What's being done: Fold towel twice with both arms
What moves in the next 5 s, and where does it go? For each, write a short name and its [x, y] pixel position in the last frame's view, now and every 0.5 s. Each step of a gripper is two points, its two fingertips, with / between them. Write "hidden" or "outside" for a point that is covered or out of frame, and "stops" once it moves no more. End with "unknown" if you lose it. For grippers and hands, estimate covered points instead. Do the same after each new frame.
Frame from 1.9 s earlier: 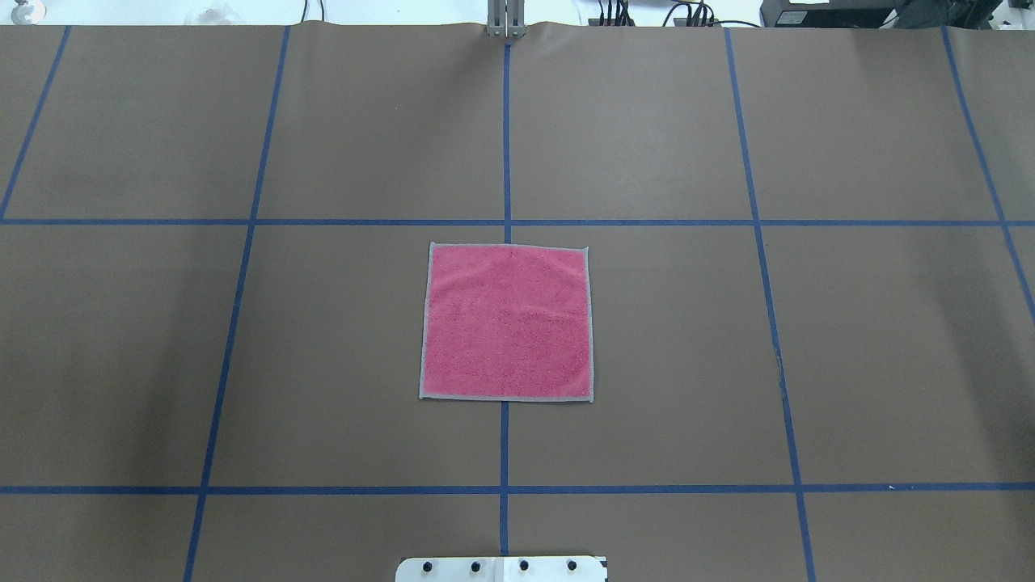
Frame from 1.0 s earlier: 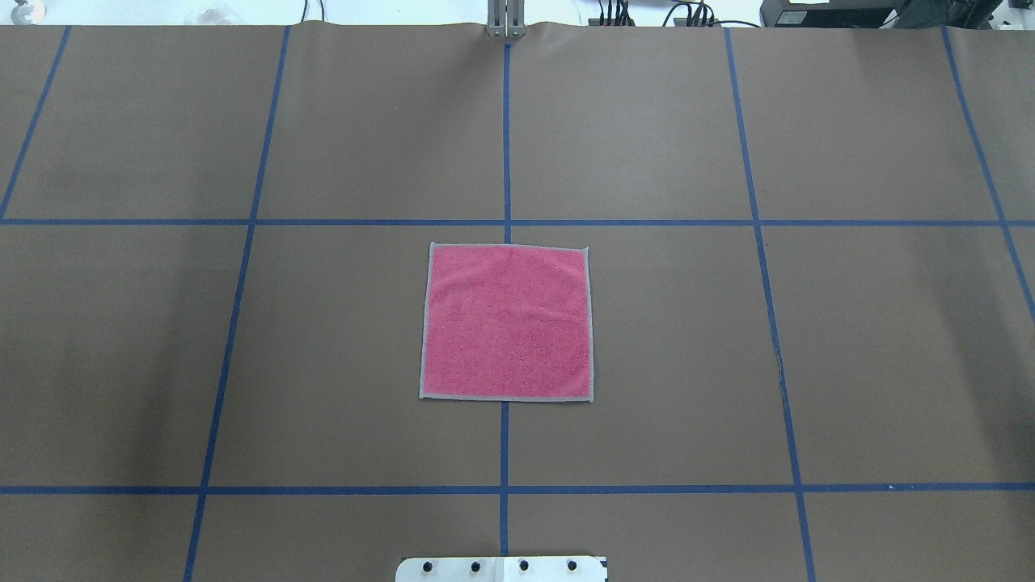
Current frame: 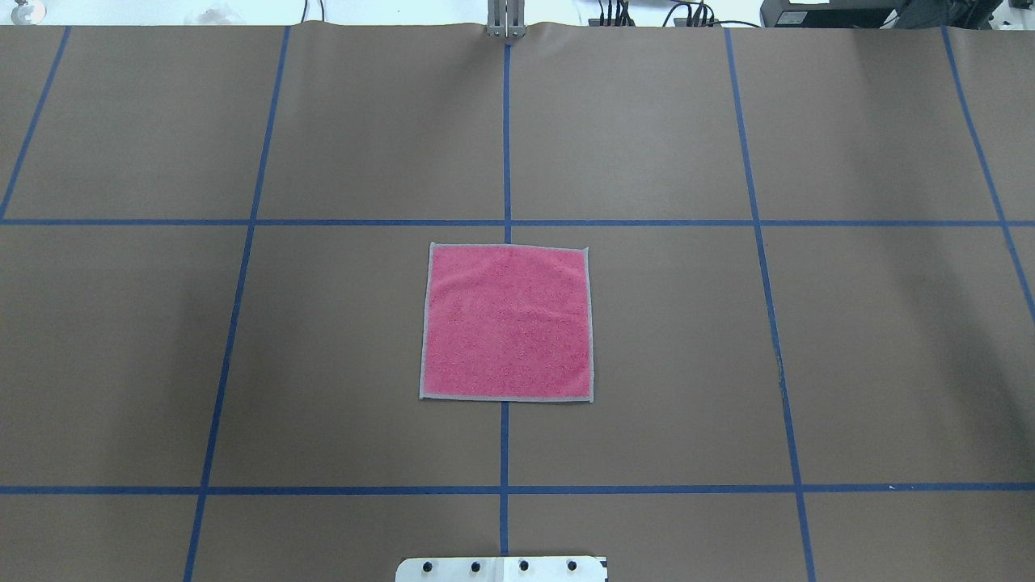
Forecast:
robot's left gripper: outside [79, 157]/[132, 138] [266, 228]/[313, 198] [355, 289]/[401, 257] [397, 341]/[446, 313] [411, 367]/[457, 343] [416, 384]/[463, 362] [419, 393]/[466, 372] [421, 395]/[468, 374] [425, 394]/[472, 373] [429, 393]/[476, 373]
robot's right gripper: outside [996, 174]/outside [871, 186]/[921, 200] [778, 211]/[827, 227] [762, 222]/[812, 236] stops

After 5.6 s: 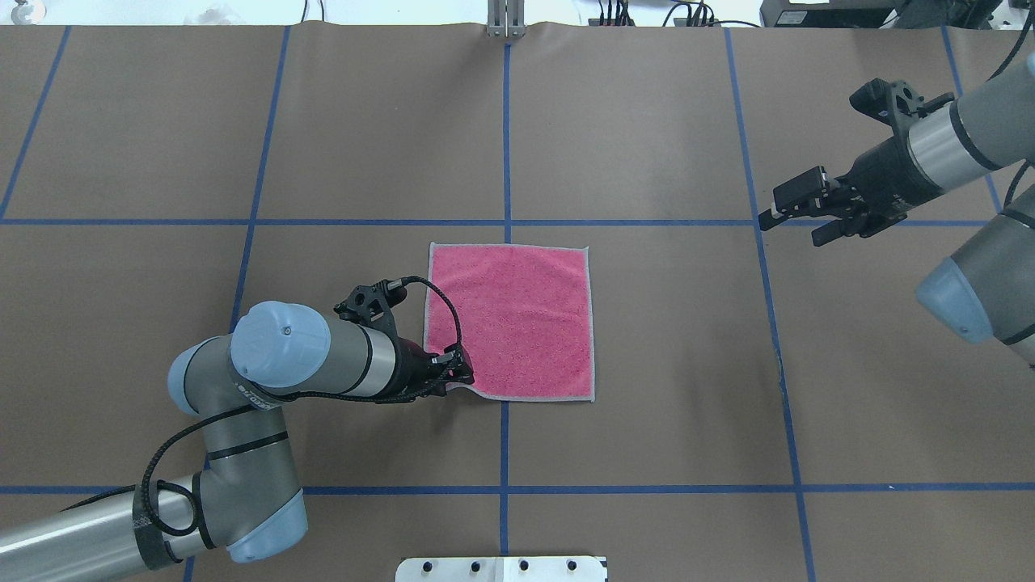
robot's left gripper: [445, 389]/[473, 376] [458, 386]/[479, 377] [475, 380]/[477, 380] stops
robot's right gripper: [762, 225]/[812, 239] [764, 227]/[814, 241] [762, 226]/[812, 240] [705, 234]/[756, 254] [605, 267]/[660, 288] [554, 309]/[609, 329] [545, 331]/[600, 350] [545, 349]/[595, 365] [546, 358]/[594, 372] [545, 364]/[594, 378] [546, 371]/[594, 385]

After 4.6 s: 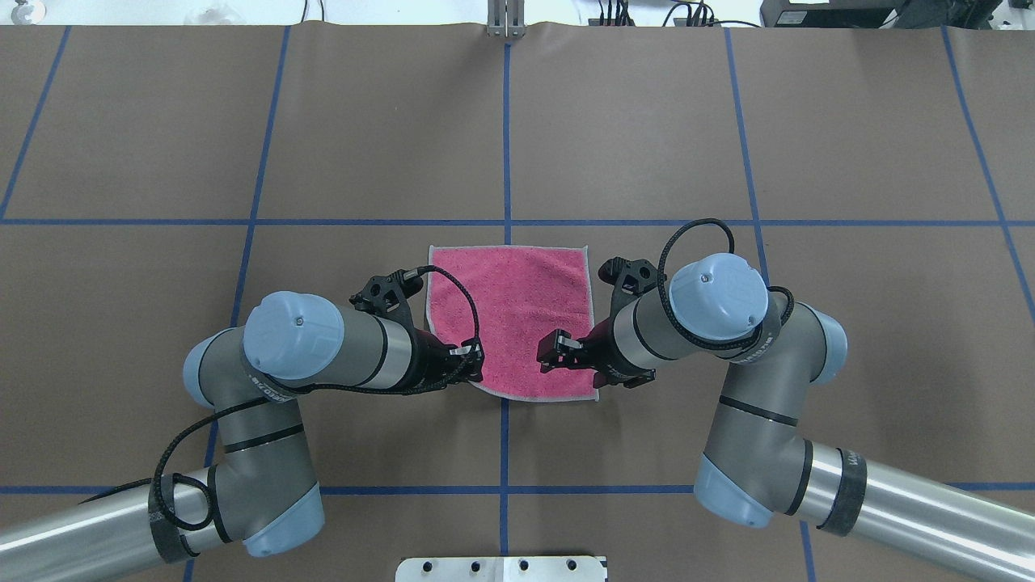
robot's right gripper: [545, 367]/[594, 381] [548, 372]/[595, 385] [550, 374]/[590, 385] [551, 373]/[588, 384] [552, 374]/[591, 385] [555, 375]/[594, 386] [557, 376]/[589, 386] [562, 380]/[577, 385] [557, 378]/[588, 388] stops

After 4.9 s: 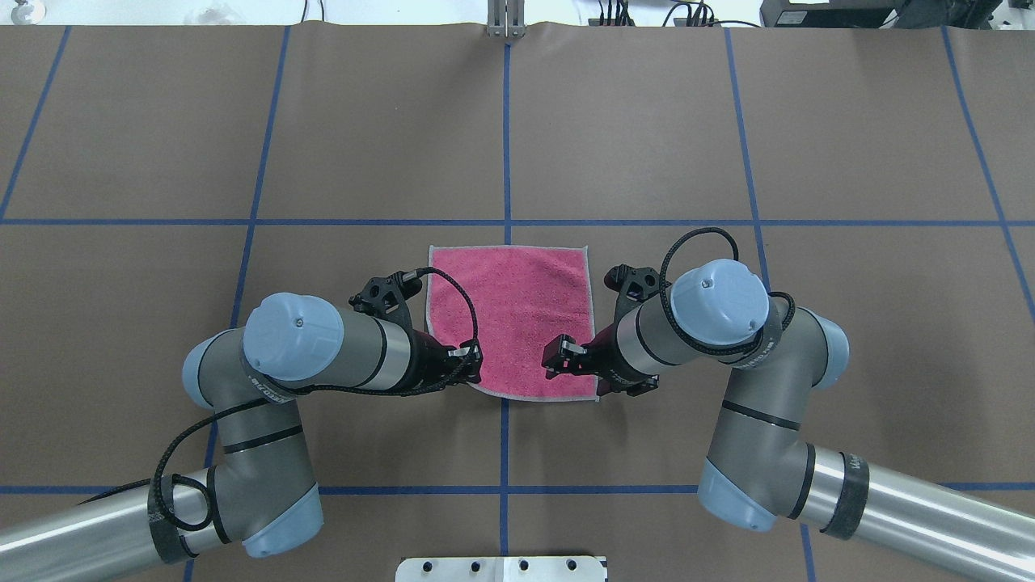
pink and grey towel: [513, 322] [512, 322] [511, 322] [511, 321] [511, 318] [511, 316] [510, 307] [509, 298] [508, 294] stops
robot's left gripper: [477, 377]/[478, 376] [477, 377]/[478, 376] [477, 377]/[478, 376] [477, 377]/[478, 376] [478, 376]/[480, 375] [484, 362]/[485, 362] [475, 340]/[476, 339] [464, 330]/[466, 329] [457, 319]/[459, 318] [457, 307]/[458, 306] [452, 296]/[453, 295]
robot's right gripper: [551, 373]/[597, 388] [552, 374]/[599, 389] [554, 375]/[594, 389] [565, 380]/[576, 384] [563, 380]/[565, 381] [556, 370]/[557, 371] [562, 344]/[563, 344] [553, 325]/[554, 326] [556, 312]/[557, 313] [563, 305]/[565, 306] [566, 300]/[568, 301]

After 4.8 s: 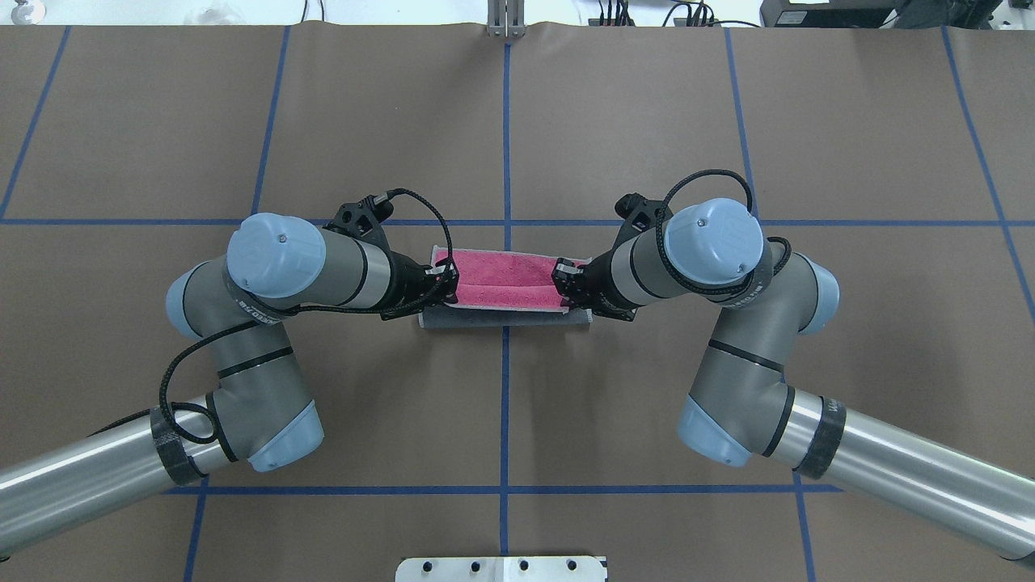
robot's left gripper: [453, 300]/[455, 299] [456, 292]/[457, 291] [459, 287]/[460, 286] [456, 282]/[458, 281] [455, 279]/[456, 279] [461, 278]/[464, 276] [444, 286]/[480, 264] [437, 289]/[484, 260] [449, 290]/[495, 258] [464, 290]/[509, 257] [469, 289]/[514, 257]
robot's right gripper: [566, 302]/[568, 303] [566, 297]/[567, 298] [562, 291]/[563, 292] [566, 286]/[567, 287] [567, 284]/[568, 285] [563, 282]/[565, 283] [551, 261]/[588, 284] [564, 235]/[611, 267] [603, 206]/[649, 240] [637, 194]/[684, 227] [646, 188]/[692, 222]

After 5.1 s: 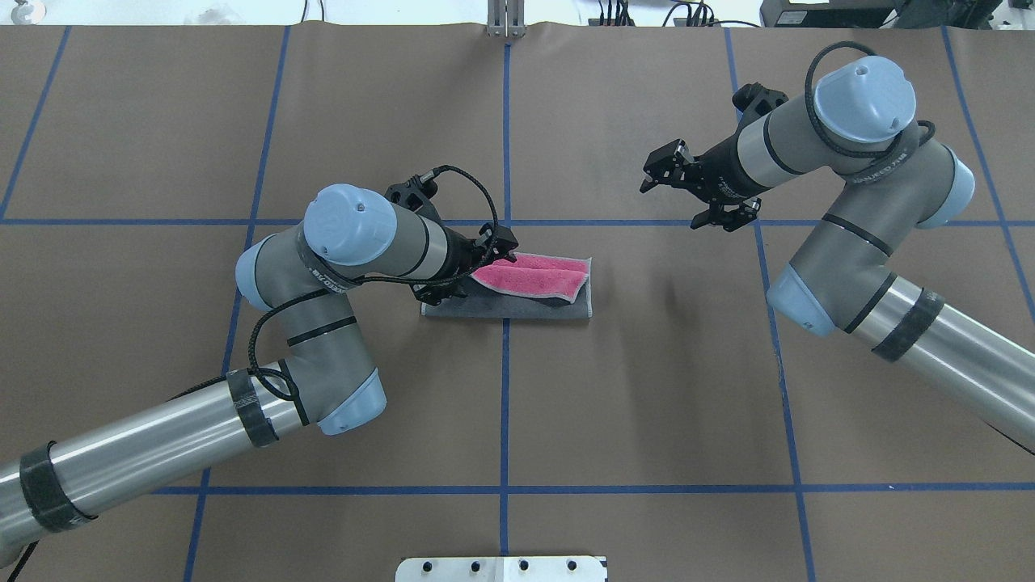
robot's left gripper: [471, 289]/[516, 256] [485, 277]/[530, 245] [483, 252]/[526, 219] [486, 226]/[528, 192] [480, 224]/[523, 190] [473, 241]/[516, 208] [463, 244]/[506, 211] [439, 222]/[483, 190] [408, 182]/[452, 149] [352, 162]/[396, 129] [325, 163]/[369, 131]
robot's right gripper: [646, 188]/[693, 221] [650, 188]/[696, 221] [654, 192]/[701, 224] [653, 193]/[699, 225] [649, 192]/[696, 225] [648, 192]/[695, 225] [648, 190]/[695, 223] [643, 188]/[690, 222] [597, 194]/[646, 230] [526, 219]/[578, 249] [490, 239]/[545, 261]

